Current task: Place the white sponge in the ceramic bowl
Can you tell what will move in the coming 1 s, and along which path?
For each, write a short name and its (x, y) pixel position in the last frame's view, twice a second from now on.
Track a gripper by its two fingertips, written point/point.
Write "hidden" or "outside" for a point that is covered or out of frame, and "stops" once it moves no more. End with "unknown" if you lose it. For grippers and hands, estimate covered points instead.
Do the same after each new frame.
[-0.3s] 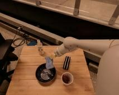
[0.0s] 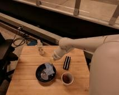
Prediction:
robot's right gripper: (51, 63)/(51, 62) (48, 64)/(52, 60) (47, 65)/(53, 58)

